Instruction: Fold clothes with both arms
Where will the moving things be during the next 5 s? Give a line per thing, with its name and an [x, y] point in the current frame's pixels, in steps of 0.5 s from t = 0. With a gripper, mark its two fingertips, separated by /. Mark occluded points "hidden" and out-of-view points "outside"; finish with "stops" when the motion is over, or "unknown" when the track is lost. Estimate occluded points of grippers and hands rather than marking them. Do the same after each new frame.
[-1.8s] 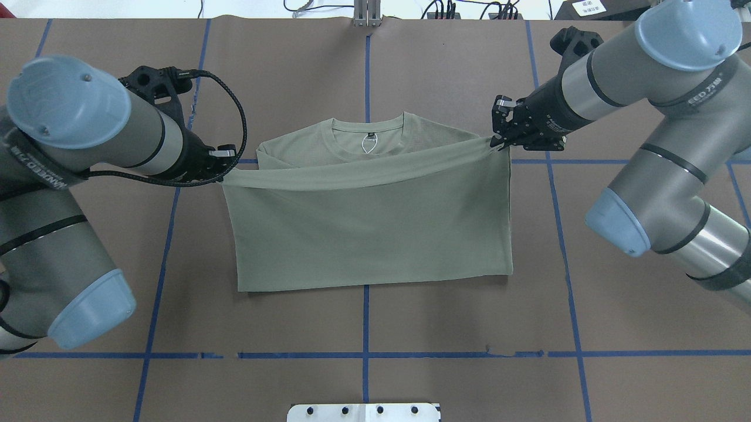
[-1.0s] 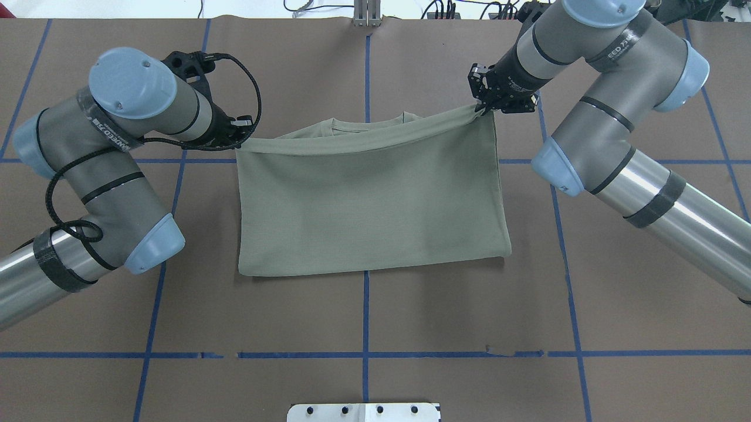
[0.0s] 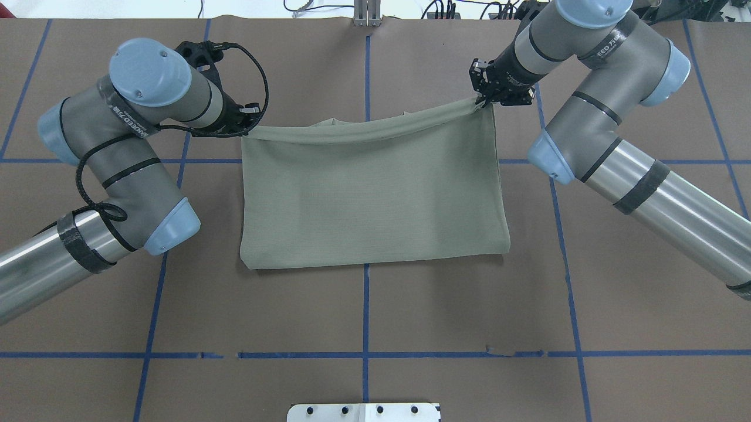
olive green shirt: [374, 191] [374, 193] [374, 193] [374, 193] [374, 193] [374, 193] [375, 194] [386, 200] [422, 240] [464, 301] [467, 305]
robot's left gripper: [241, 131]/[243, 131] [242, 128]/[250, 125] [228, 127]/[266, 117] [227, 124]/[270, 112] [228, 124]/[271, 112] [229, 124]/[272, 112] [228, 125]/[271, 113] [229, 124]/[272, 112] [231, 123]/[274, 110] [228, 124]/[272, 112] [245, 147]/[289, 136]
robot's right gripper: [478, 103]/[481, 104] [473, 105]/[476, 106] [472, 106]/[506, 120] [484, 166]/[523, 179] [486, 222]/[525, 231] [480, 238]/[518, 246] [487, 242]/[500, 244] [506, 249]/[509, 250] [533, 323]/[536, 324] outside [535, 398]/[570, 400]

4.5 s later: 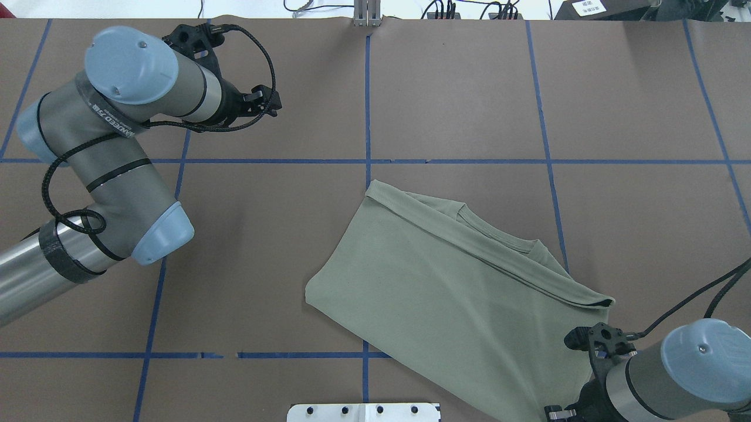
olive green shirt: [467, 305] [467, 305] [467, 305] [467, 305] [467, 305] [466, 304] [462, 301] [457, 298] [437, 284] [411, 254] [385, 223]
robot's left gripper: [229, 125]/[272, 112] [247, 150]/[291, 139] [288, 233]/[330, 217] [303, 284]/[339, 264] [299, 290]/[334, 269] [306, 300]/[336, 282] [321, 293]/[324, 291] [316, 268]/[317, 267] [296, 223]/[297, 222] [282, 171]/[283, 170] [284, 117]/[285, 116]
robot's right gripper: outside [534, 391]/[571, 394] [532, 277]/[575, 292] [534, 251]/[576, 268] [530, 247]/[572, 264] [531, 246]/[573, 263] [534, 243]/[576, 261] [536, 239]/[578, 256] [539, 233]/[581, 251] [542, 227]/[584, 246] [544, 224]/[585, 243]

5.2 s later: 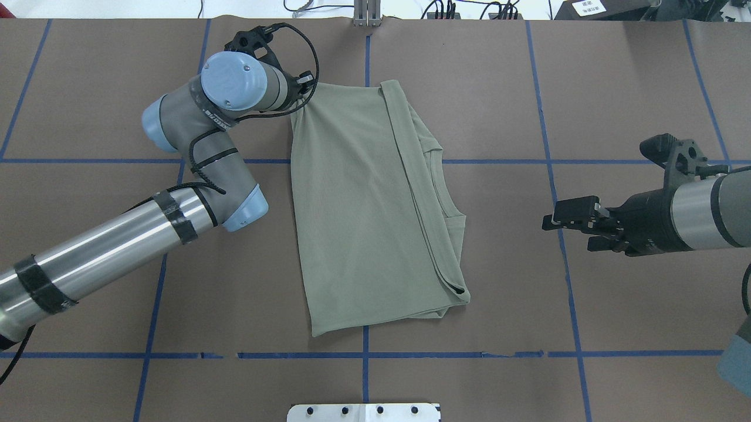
olive green shirt: [372, 209] [368, 192] [365, 181] stops
robot's left gripper: [297, 94]/[298, 94] [319, 59]/[320, 59] [309, 40]/[328, 33] [287, 54]/[323, 40] [249, 94]/[287, 80] [208, 127]/[250, 118] [186, 152]/[228, 144] [186, 155]/[228, 146] [189, 157]/[230, 148] stops
robot's right gripper: [544, 224]/[586, 243] [544, 223]/[586, 243] [545, 223]/[586, 242] [538, 222]/[581, 241] [472, 211]/[521, 223] [418, 229]/[465, 229] [400, 242]/[445, 239] [409, 255]/[452, 251] [416, 263]/[459, 258] [416, 266]/[459, 260] [435, 262]/[479, 255]

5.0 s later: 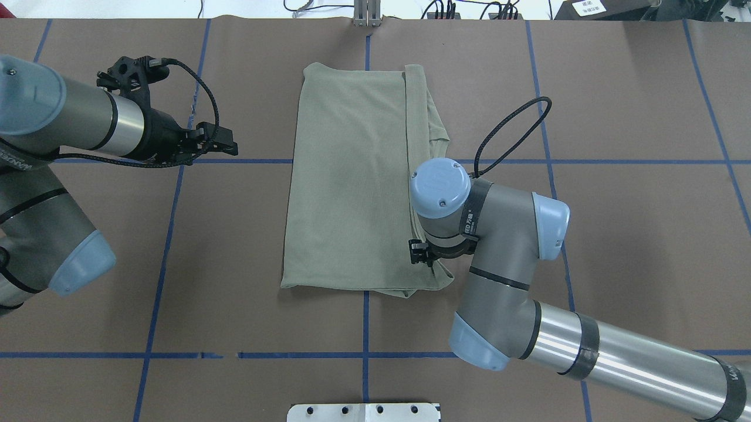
robot's left gripper: [193, 158]/[235, 150] [197, 159]/[239, 151] [200, 159]/[242, 150] [200, 159]/[241, 150] [201, 158]/[242, 149] [201, 158]/[242, 150] [201, 159]/[243, 150] [204, 160]/[245, 151] [206, 162]/[247, 152] [206, 159]/[248, 150] [208, 156]/[250, 147]
robot's right gripper: [432, 263]/[476, 256] [465, 262]/[509, 254] [441, 232]/[486, 223] [414, 217]/[456, 207] [417, 225]/[458, 215] [421, 233]/[462, 224] [437, 222]/[478, 215] [476, 212]/[519, 206] [456, 188]/[500, 182] [430, 163]/[472, 156] [422, 154]/[461, 146]

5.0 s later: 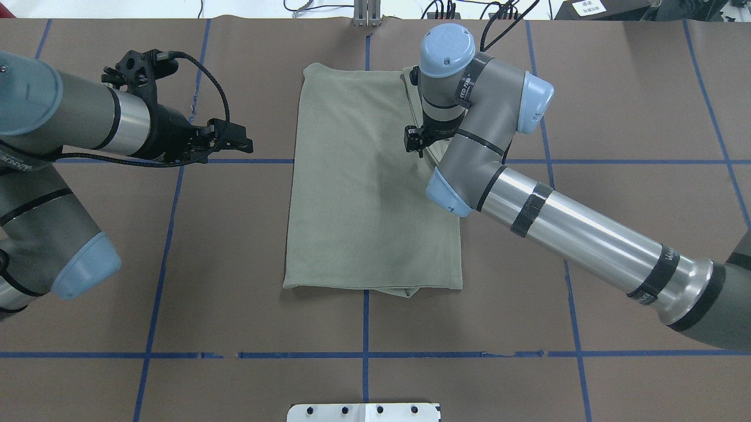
robot's right gripper: [422, 154]/[461, 146] [424, 155]/[463, 146] [429, 152]/[467, 142] [437, 146]/[475, 137] [461, 139]/[500, 130] [447, 125]/[486, 116] [429, 127]/[468, 117] [425, 120]/[463, 107] [426, 120]/[462, 107] [429, 122]/[465, 109] [450, 110]/[487, 98]

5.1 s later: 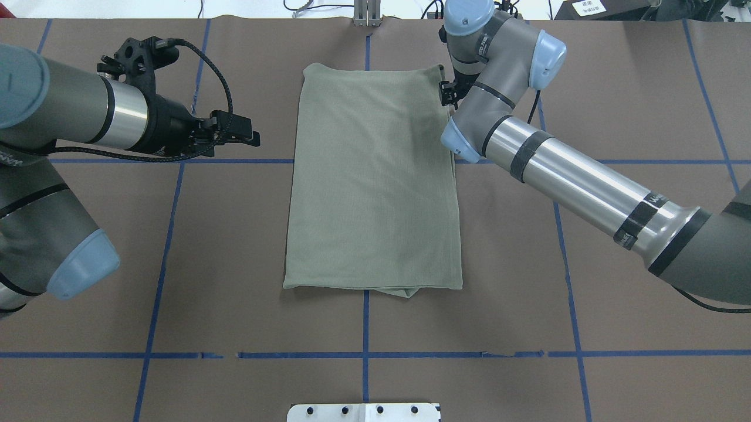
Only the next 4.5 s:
robot's left gripper: [215, 149]/[257, 140] [215, 151]/[257, 141] [244, 199]/[285, 184] [274, 269]/[316, 250] [276, 276]/[316, 257] [276, 284]/[317, 266] [282, 286]/[320, 269] [285, 285]/[318, 270] [286, 280]/[313, 267] [294, 277]/[305, 272]
robot's right gripper: [457, 107]/[494, 95] [465, 91]/[503, 80] [453, 93]/[493, 86] [465, 125]/[508, 121] [458, 142]/[502, 140] stops

